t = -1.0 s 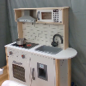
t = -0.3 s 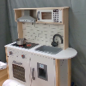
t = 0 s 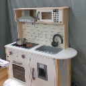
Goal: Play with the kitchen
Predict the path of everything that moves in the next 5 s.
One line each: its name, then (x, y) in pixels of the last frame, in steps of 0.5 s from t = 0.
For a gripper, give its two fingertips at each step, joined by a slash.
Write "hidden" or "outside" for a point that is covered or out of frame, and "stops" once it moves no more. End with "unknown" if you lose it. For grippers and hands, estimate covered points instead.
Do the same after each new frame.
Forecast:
gripper: (3, 59)/(9, 61) (6, 57)/(12, 58) (9, 55)/(15, 57) (11, 55)/(18, 57) (16, 55)/(22, 57) (18, 55)/(24, 57) (21, 56)/(27, 57) (22, 56)/(25, 56) (23, 56)/(23, 56) stops

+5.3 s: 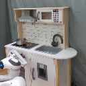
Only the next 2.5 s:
gripper: (23, 56)/(23, 56) (23, 56)/(23, 56) (23, 56)/(23, 56) (23, 56)/(23, 56) (23, 56)/(23, 56) (23, 55)/(24, 59)

